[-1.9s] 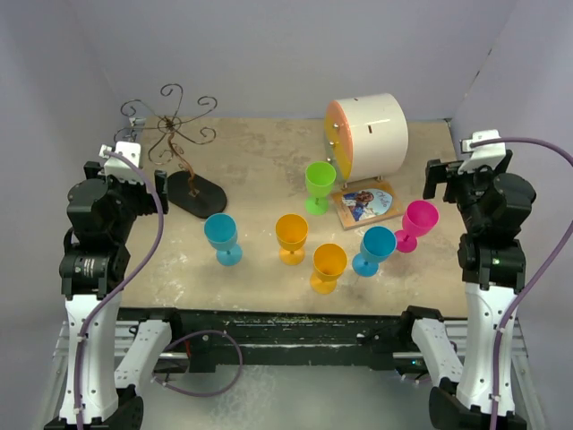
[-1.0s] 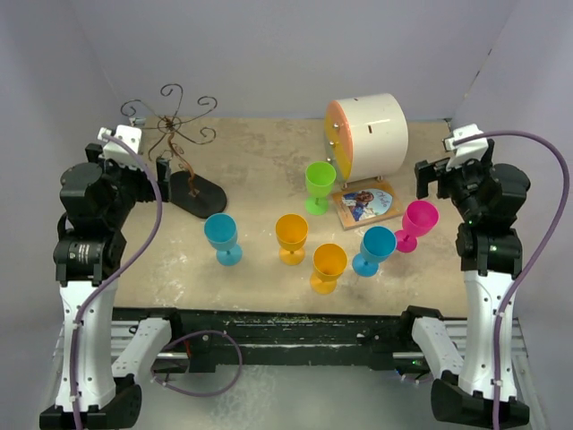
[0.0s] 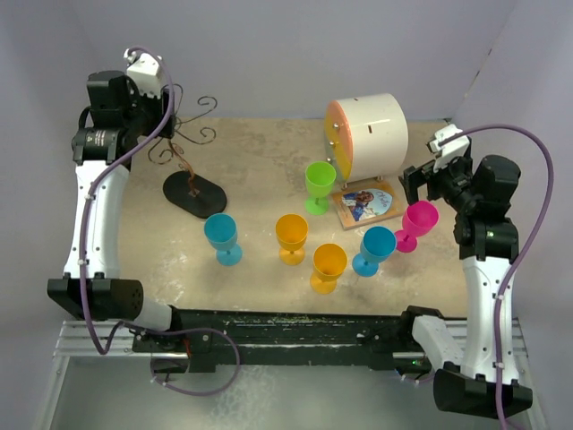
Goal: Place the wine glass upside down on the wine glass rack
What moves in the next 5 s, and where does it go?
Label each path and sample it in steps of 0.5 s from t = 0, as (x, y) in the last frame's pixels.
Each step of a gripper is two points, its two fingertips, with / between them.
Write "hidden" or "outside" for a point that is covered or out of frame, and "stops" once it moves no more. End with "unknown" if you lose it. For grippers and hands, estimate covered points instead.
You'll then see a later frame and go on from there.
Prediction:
wire wine glass rack with black base: (179, 159) (179, 160) (184, 159) (196, 156) (207, 153) (220, 153) stops
robot's left gripper: (153, 115)/(176, 119) (166, 117)/(175, 119) (172, 118)/(177, 119) (189, 116)/(192, 117) (206, 108)/(208, 108) (215, 106)/(217, 106) (223, 104)/(225, 105) (219, 110)/(225, 112) (201, 101)/(222, 110) (184, 103)/(213, 118) (181, 106)/(212, 122)
robot's right gripper: (400, 175)/(435, 156) (399, 176)/(434, 157) (399, 177)/(433, 159) (399, 178)/(433, 159) (398, 179)/(432, 161) (398, 179)/(432, 161) (397, 181)/(430, 163) (401, 180)/(435, 163) (426, 195)/(464, 185) (431, 209)/(455, 205) (430, 214)/(437, 213)

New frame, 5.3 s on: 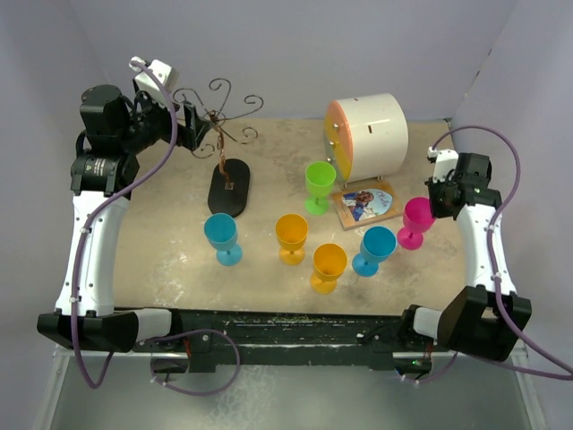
pink wine glass: (417, 222) (416, 178) (404, 128) (378, 114) (360, 112) (357, 117) (355, 121) (355, 122) (333, 114) (290, 98) (242, 79)
robot's left gripper: (181, 106)/(212, 122) (172, 104)/(206, 120) (188, 101)/(217, 117) (248, 98)/(269, 118) (289, 113)/(309, 127) (303, 114)/(315, 121) (307, 115)/(311, 118) (308, 116)/(312, 118) (312, 120)/(312, 120) (264, 100)/(264, 100) (178, 68)/(178, 68)
robot's right gripper: (433, 210)/(434, 210) (458, 156)/(458, 156) (434, 115)/(434, 115) (394, 95)/(394, 95) (388, 96)/(389, 96) (385, 101)/(385, 101) (383, 106)/(384, 105) (383, 106)/(384, 106) (383, 108)/(383, 107) (373, 133)/(391, 106) (376, 137)/(402, 107)

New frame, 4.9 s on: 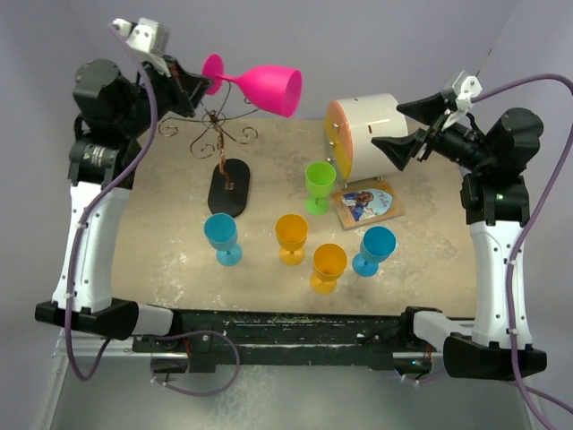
pink wine glass: (260, 86) (198, 63) (147, 44) (146, 47) (177, 65) (207, 87) (205, 89) (209, 96) (217, 100) (223, 103) (228, 106)
robot's left gripper: (211, 78)/(211, 78) (122, 55)/(122, 55) (99, 38)/(99, 38) (109, 34)/(109, 34) (156, 37)/(156, 37) (195, 65)/(195, 65) (192, 64)/(192, 64) (198, 72)/(198, 72) (206, 77)/(206, 77) (211, 78)/(211, 78) (216, 83)/(216, 83)
robot's right gripper: (374, 137)/(397, 107) (371, 161)/(395, 135) (371, 178)/(394, 154) (372, 182)/(394, 159) stops

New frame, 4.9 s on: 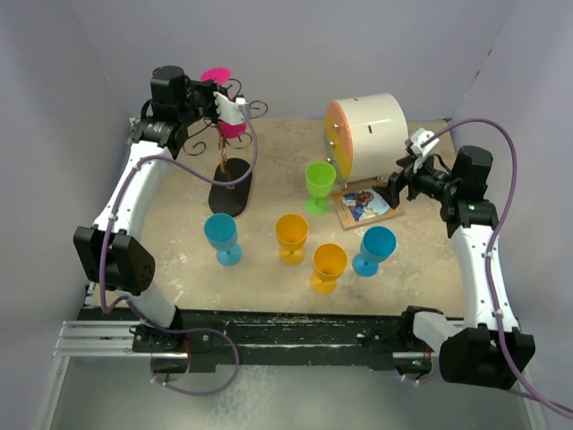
pink wine glass: (227, 106) (230, 108) (236, 112) (240, 113) (240, 110) (239, 109) (237, 106) (232, 106) (232, 109) (231, 110) (226, 109)
robot's left gripper: (215, 83)/(215, 83) (220, 84)/(220, 84) (229, 88)/(229, 88) (229, 86)/(229, 86) (228, 86)/(228, 86) (228, 75)/(228, 75) (230, 79)/(230, 79) (224, 79)/(224, 79) (223, 83)/(223, 83) (223, 84)/(223, 84) (218, 81)/(219, 82)

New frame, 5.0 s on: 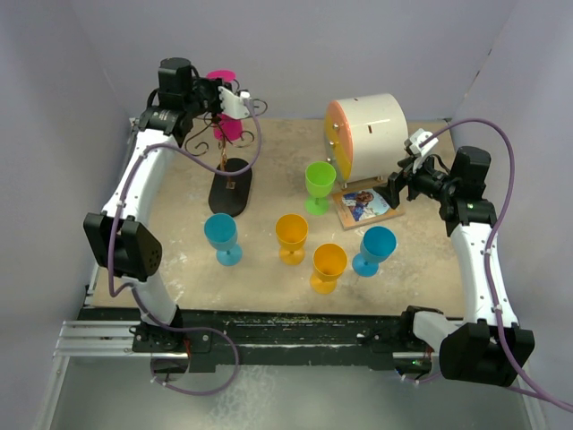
blue wine glass: (374, 250) (374, 250) (374, 250) (374, 250) (374, 250) (374, 250) (374, 250) (374, 250) (375, 248) (382, 229) (389, 182)
robot's left gripper: (218, 81)/(219, 82) (216, 83)/(217, 87) (214, 84)/(215, 90) (201, 80)/(203, 90) (175, 74)/(185, 97) (148, 79)/(183, 107) (148, 102)/(185, 124) (149, 114)/(186, 135) (149, 115)/(186, 135) (151, 114)/(188, 132) (175, 122)/(208, 144)
robot's right gripper: (374, 186)/(397, 163) (374, 186)/(397, 163) (374, 186)/(397, 163) (374, 186)/(397, 163) (375, 186)/(398, 163) (383, 193)/(405, 169) (382, 233)/(393, 211) (382, 232)/(386, 224) (383, 232)/(384, 229) (395, 209)/(395, 209) (406, 166)/(406, 166)

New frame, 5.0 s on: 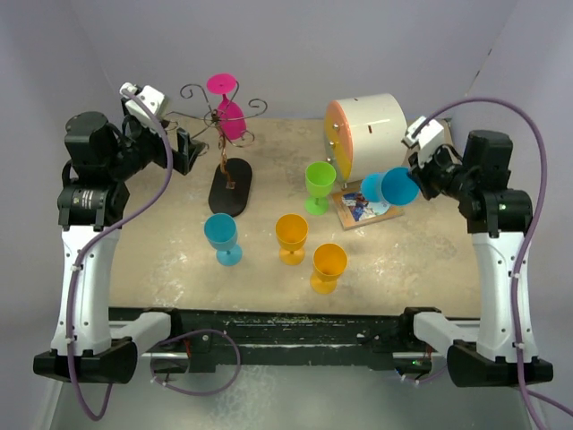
blue wine glass: (391, 186) (365, 143) (338, 129) (337, 130) (336, 131) (319, 123) (275, 100) (209, 79) (104, 54) (111, 89) (142, 99)
robot's left gripper: (171, 122)/(204, 142) (226, 122)/(250, 144) (275, 128)/(294, 140) (290, 126)/(297, 128) (297, 127)/(298, 127) (293, 120)/(293, 120) (237, 95)/(237, 95) (165, 68)/(165, 68) (54, 58)/(54, 58) (85, 82)/(85, 82) (123, 80)/(123, 80)
robot's right gripper: (408, 172)/(408, 172) (393, 129)/(393, 129) (366, 115)/(366, 115) (363, 113)/(364, 113) (363, 114)/(363, 114) (355, 132)/(373, 108) (370, 136)/(396, 105) (375, 146)/(403, 116) (362, 193)/(381, 167) stops

